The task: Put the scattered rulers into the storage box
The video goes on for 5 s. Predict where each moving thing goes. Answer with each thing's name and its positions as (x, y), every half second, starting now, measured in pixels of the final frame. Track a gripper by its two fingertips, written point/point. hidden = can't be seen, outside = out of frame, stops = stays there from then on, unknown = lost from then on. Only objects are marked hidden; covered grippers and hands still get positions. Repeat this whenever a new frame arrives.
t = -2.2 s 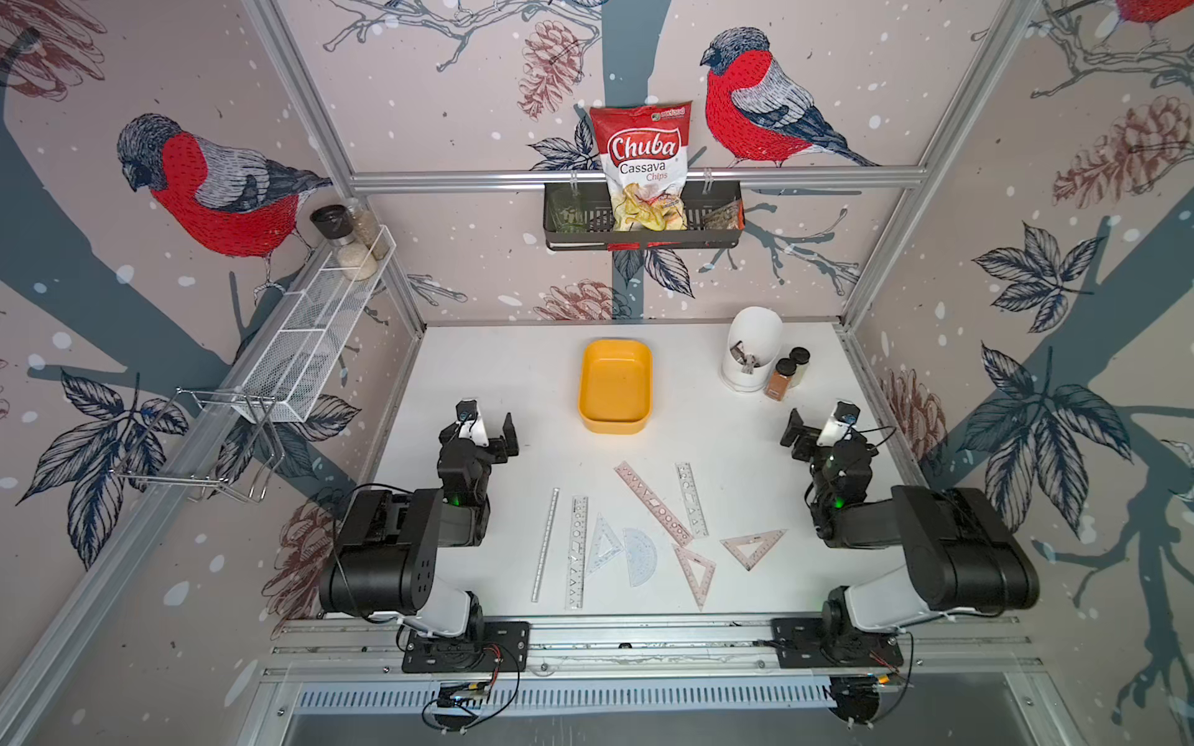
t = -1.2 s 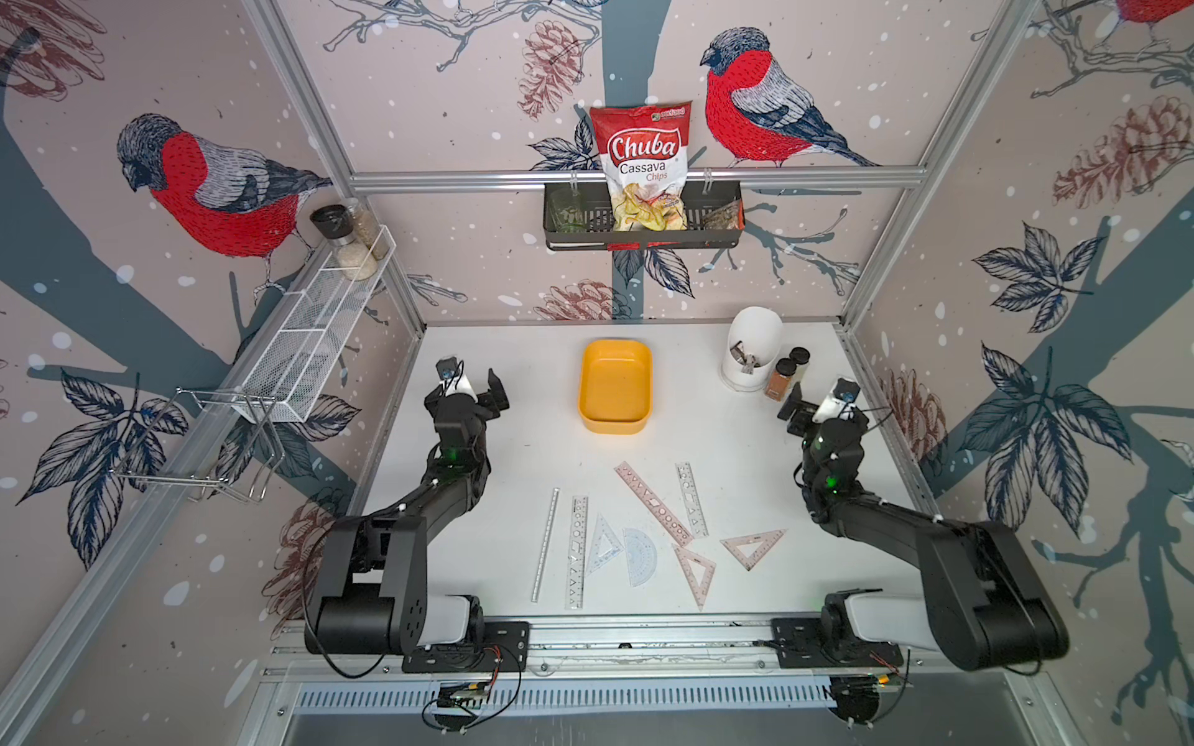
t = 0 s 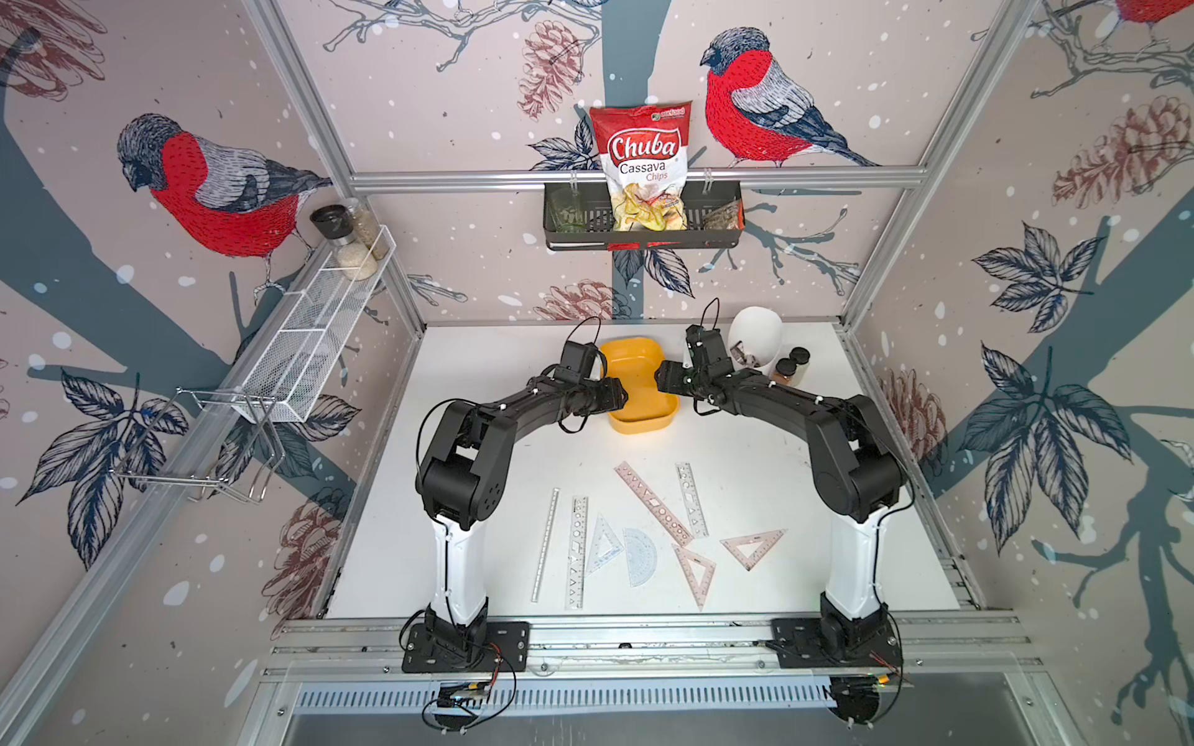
robot's left gripper: (605, 400)/(627, 396) (602, 398)/(625, 393) (598, 391)/(621, 386) (583, 396)/(608, 389) (570, 450)/(598, 443) (574, 460)/(601, 453) (582, 469)/(608, 460) (601, 475)/(625, 467) (618, 482)/(641, 474) (610, 481)/(633, 473) (616, 491)/(637, 484)
robot's right gripper: (654, 375)/(679, 378) (656, 377)/(676, 379) (648, 386)/(668, 388) (660, 421)/(681, 417) (645, 511)/(665, 498) (641, 499)/(658, 489) (647, 484)/(658, 481) (653, 487)/(665, 485) (646, 494)/(664, 491) (654, 498)/(675, 493) (650, 501)/(666, 501)

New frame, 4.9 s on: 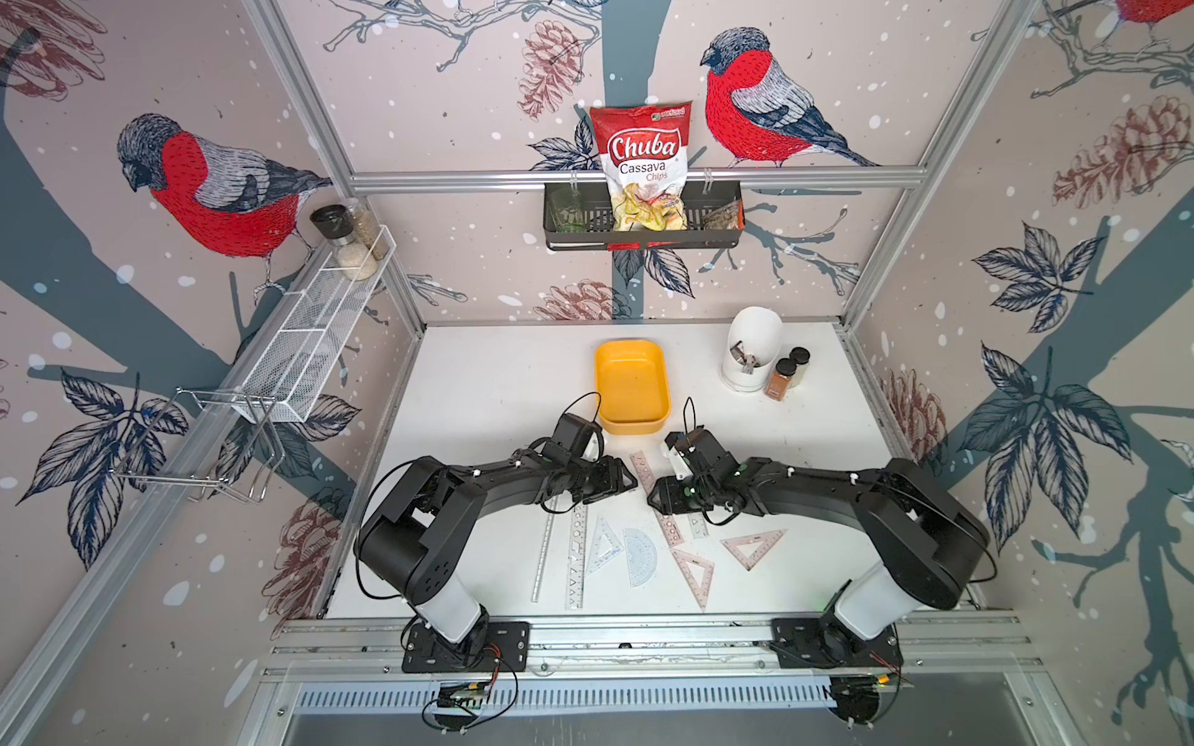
robot's left gripper: (616, 490)/(636, 483) (626, 487)/(644, 481) (637, 480)/(643, 478) (649, 481)/(650, 481) (647, 486)/(648, 486) stops

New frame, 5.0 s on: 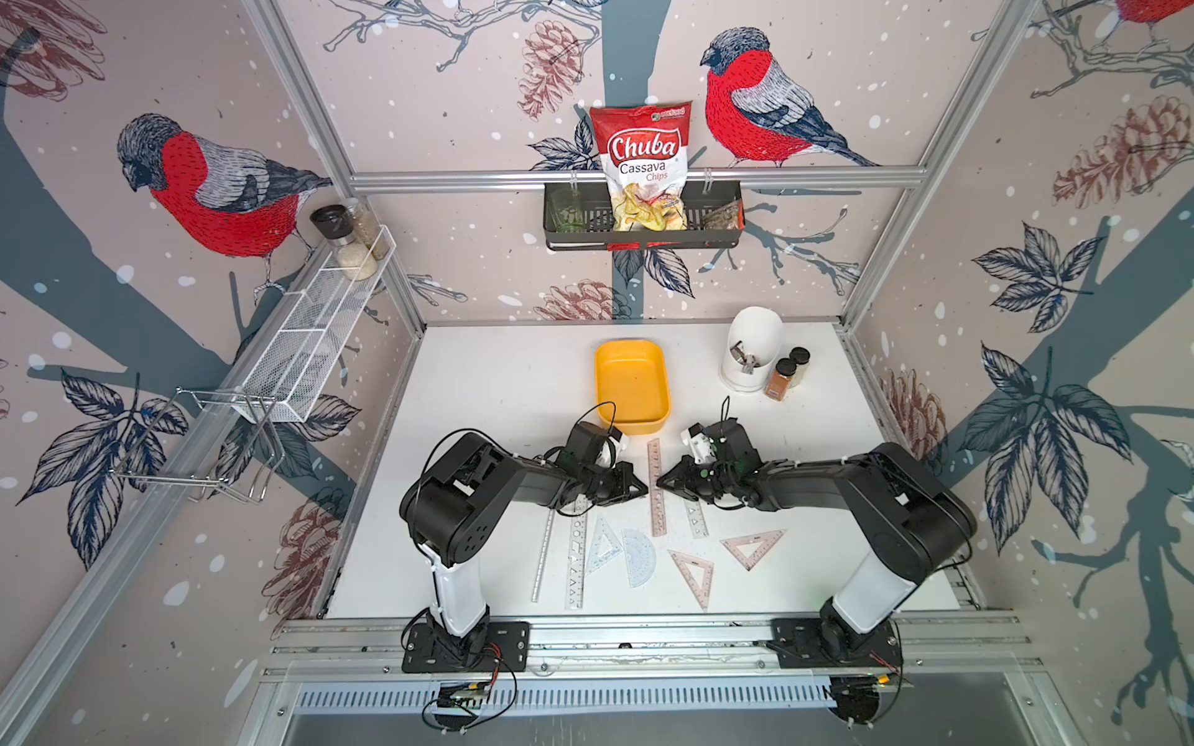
pink straight ruler: (657, 485) (660, 457) (636, 393) (616, 379) (617, 386) stops
robot's left gripper: (645, 491)/(646, 491) (618, 454)/(635, 450) (581, 437)/(610, 431) (564, 438)/(595, 430) (566, 440)/(596, 432) (566, 441)/(596, 433) (567, 442)/(597, 435) (574, 439)/(603, 429) (583, 435)/(610, 424) (591, 430)/(617, 418) (593, 419)/(617, 407)
robot's right gripper: (658, 483)/(658, 484) (662, 450)/(663, 450) (635, 377)/(636, 377) (615, 372)/(616, 372) (616, 387)/(617, 387) (615, 391)/(617, 392) (615, 388)/(623, 389) (625, 378)/(640, 378) (652, 422)/(672, 420) (649, 415)/(666, 415) (647, 400)/(663, 399)

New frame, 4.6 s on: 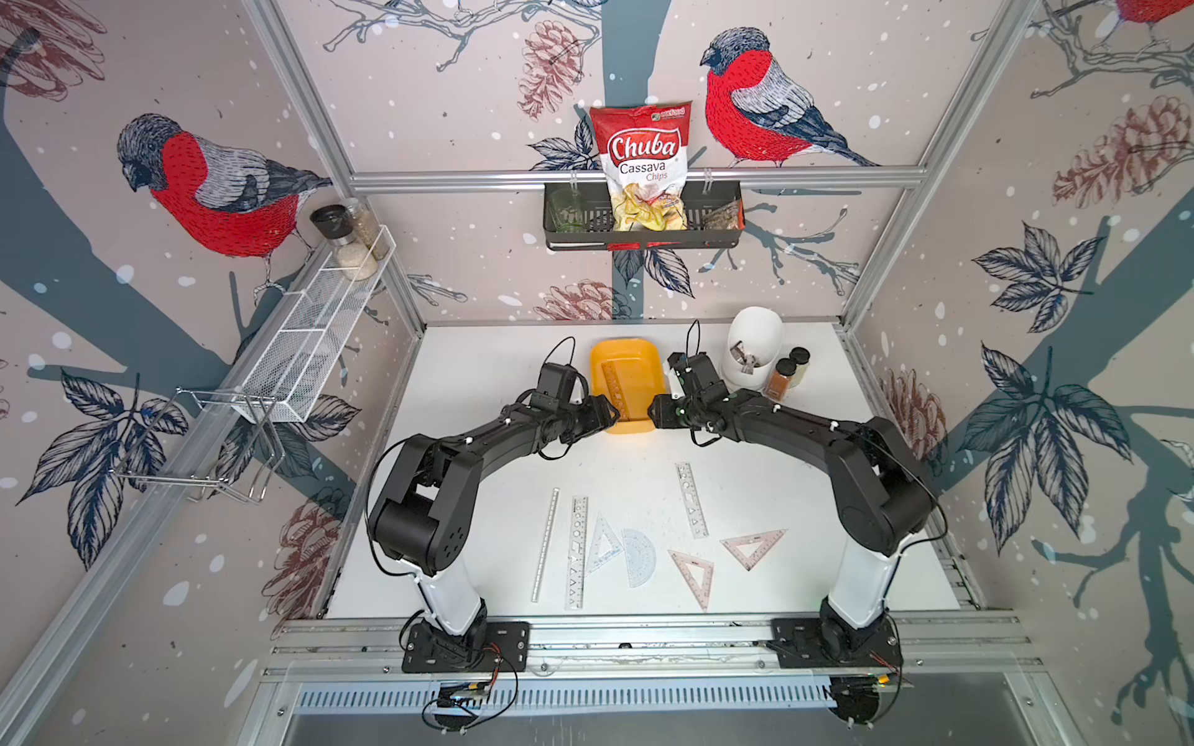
short clear ruler: (690, 498) (690, 498) (690, 498) (690, 498) (685, 496) (670, 485) stops
robot's left gripper: (593, 426)/(618, 414) (592, 420)/(617, 408) (601, 456)/(630, 449) (600, 468)/(630, 463) (599, 474)/(628, 469) (596, 477)/(625, 472) (606, 480)/(634, 475) (610, 483)/(638, 477) (631, 482)/(646, 478) (642, 481)/(654, 478) (646, 479)/(659, 475)
robot's right gripper: (648, 411)/(665, 411) (649, 399)/(666, 398) (675, 477)/(694, 474) (681, 503)/(701, 501) (671, 487)/(686, 486) (659, 474)/(672, 473) (665, 481)/(681, 482) (660, 494)/(674, 494) (670, 481)/(675, 481) stops

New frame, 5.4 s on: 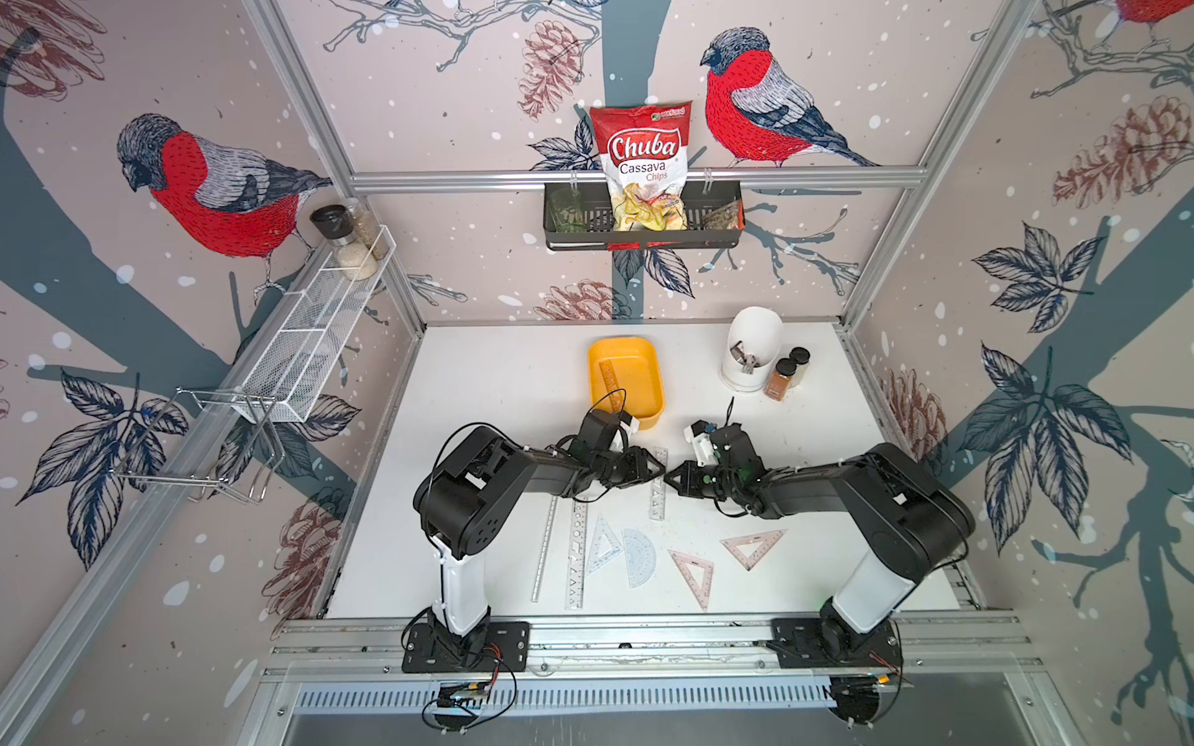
short clear ruler: (659, 483) (656, 480) (650, 477) (642, 443) (631, 419) (625, 401) (622, 395) (621, 392) (624, 382) stops
robot's left gripper: (651, 476)/(664, 473) (659, 480)/(664, 478) (656, 480)/(657, 479) (645, 438)/(646, 438) (632, 415)/(633, 414) (629, 399)/(630, 398) (628, 394)/(629, 393) (628, 391)/(628, 390) (615, 392)/(624, 378) (584, 392)/(603, 380) (576, 400)/(596, 389)
robot's right gripper: (665, 479)/(666, 479) (662, 478)/(662, 478) (672, 470)/(676, 470) (669, 453)/(676, 454) (650, 430)/(660, 433) (638, 416)/(647, 421) (625, 414)/(630, 419) (626, 415)/(626, 415) (629, 403)/(629, 404) (631, 384)/(632, 384) (629, 390)/(630, 390)

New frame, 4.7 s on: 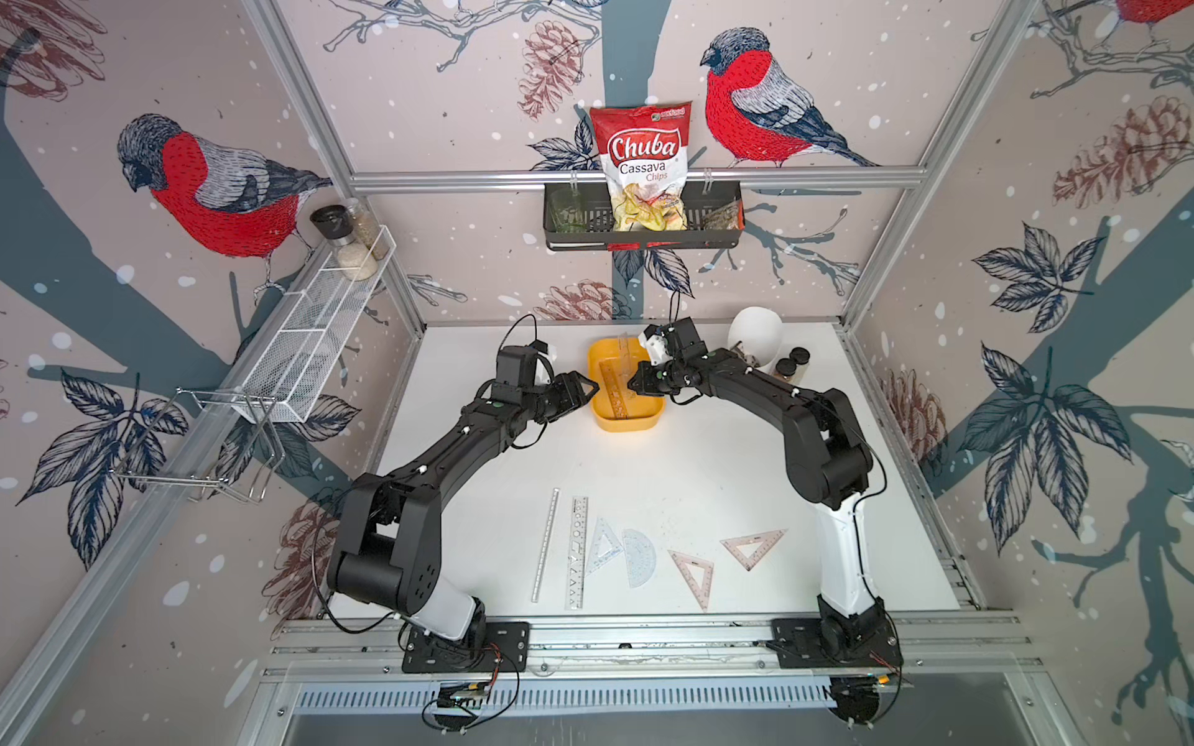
robot's left gripper: (577, 397)/(597, 386) (576, 403)/(596, 391) (574, 403)/(594, 392) (572, 402)/(592, 391) (572, 404)/(591, 393) (571, 404)/(590, 392) (571, 404)/(590, 393) (571, 407)/(590, 395) (571, 411)/(592, 399) (580, 414)/(602, 402) (593, 417)/(615, 406)
robot's right gripper: (628, 385)/(629, 385) (629, 391)/(629, 391) (627, 395)/(627, 395) (624, 394)/(625, 394) (623, 393)/(624, 393) (620, 393)/(625, 393) (621, 390)/(627, 390) (619, 384)/(625, 383) (622, 395)/(630, 394) (628, 418)/(639, 416) (634, 429)/(645, 427)

